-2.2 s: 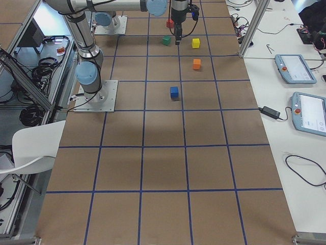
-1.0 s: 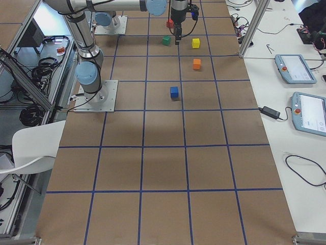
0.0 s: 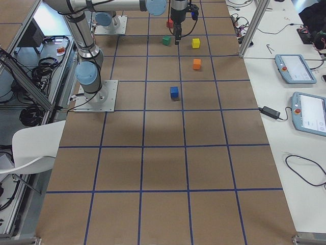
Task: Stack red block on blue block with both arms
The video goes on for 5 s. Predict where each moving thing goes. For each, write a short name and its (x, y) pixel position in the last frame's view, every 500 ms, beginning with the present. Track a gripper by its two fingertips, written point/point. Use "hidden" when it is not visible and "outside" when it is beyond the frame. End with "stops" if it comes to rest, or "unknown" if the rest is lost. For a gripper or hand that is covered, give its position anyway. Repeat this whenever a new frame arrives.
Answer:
red block: (170, 23) (170, 23) (170, 23) (170, 23) (170, 23) (171, 23) (171, 23) hidden hidden (182, 41) (182, 48)
robot's left gripper: outside/(170, 1) (169, 4)/(168, 10) (169, 12)/(166, 18) (168, 16)/(165, 21) (169, 19)/(166, 24) (171, 20)/(168, 25) (171, 22)/(169, 25) (175, 21)/(173, 24) (182, 26)/(182, 29) (182, 42)/(182, 46) (180, 49)/(181, 54)

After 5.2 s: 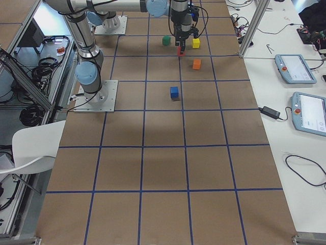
robot's left gripper: (181, 49)/(181, 53) (185, 31)/(186, 38) (184, 7)/(184, 13) outside outside stops
robot's right gripper: (176, 35)/(177, 45) (176, 36)/(177, 46) (177, 37)/(178, 47) (181, 35)/(184, 44) (183, 34)/(186, 43) (180, 37)/(184, 45) (178, 42)/(183, 50) (178, 46)/(183, 53) (178, 48)/(183, 56) (179, 50)/(182, 56) (181, 45)/(184, 50)

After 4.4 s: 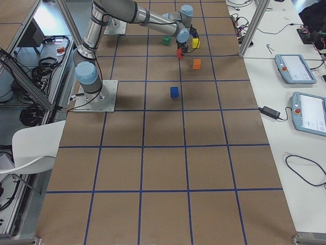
red block: (180, 53) (183, 51) (186, 48) (185, 54) (181, 67) (177, 80) (175, 84) (173, 86) stops
robot's right gripper: (178, 50)/(182, 56) (181, 46)/(183, 51) (186, 45)/(188, 50) (184, 55)/(185, 61) (180, 72)/(180, 78) (177, 80)/(177, 86) (174, 82)/(175, 88) stops

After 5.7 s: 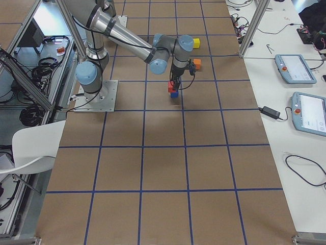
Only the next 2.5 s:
robot's right gripper: (173, 81)/(175, 89) (178, 68)/(179, 79) (180, 46)/(182, 57) (176, 35)/(179, 45) (171, 33)/(174, 42) (172, 33)/(175, 42)

